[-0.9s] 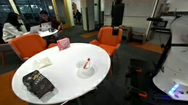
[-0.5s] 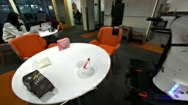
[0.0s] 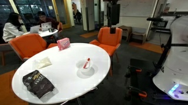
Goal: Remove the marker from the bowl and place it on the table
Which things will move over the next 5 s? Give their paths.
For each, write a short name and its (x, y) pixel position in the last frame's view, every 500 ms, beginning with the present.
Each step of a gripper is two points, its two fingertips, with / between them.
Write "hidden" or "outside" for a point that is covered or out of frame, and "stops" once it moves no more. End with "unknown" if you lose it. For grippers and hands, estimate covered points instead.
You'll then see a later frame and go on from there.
gripper: (109, 27)/(112, 33) (94, 32)/(99, 38) (90, 39)/(95, 45) (90, 39)/(94, 45) (85, 45)/(90, 51) (86, 52)/(91, 57) (85, 56)/(90, 60) (86, 57)/(90, 61) (86, 59)/(90, 62) (86, 60)/(89, 62) (86, 61)/(88, 61)

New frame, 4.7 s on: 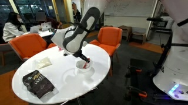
red and white marker: (87, 63) (86, 63) (83, 60) (80, 57) (76, 66) (78, 75) (80, 78) (82, 79) (82, 80) (82, 81) (83, 81)
gripper: (86, 60)/(89, 62) (86, 60)/(88, 61) (85, 59)/(86, 59) (82, 54)/(83, 55) (78, 62)/(79, 63) (80, 72)/(81, 73) (83, 74)/(84, 76) (84, 76)/(86, 78) (82, 74)/(86, 80) (80, 72)/(85, 80) (77, 65)/(83, 74)

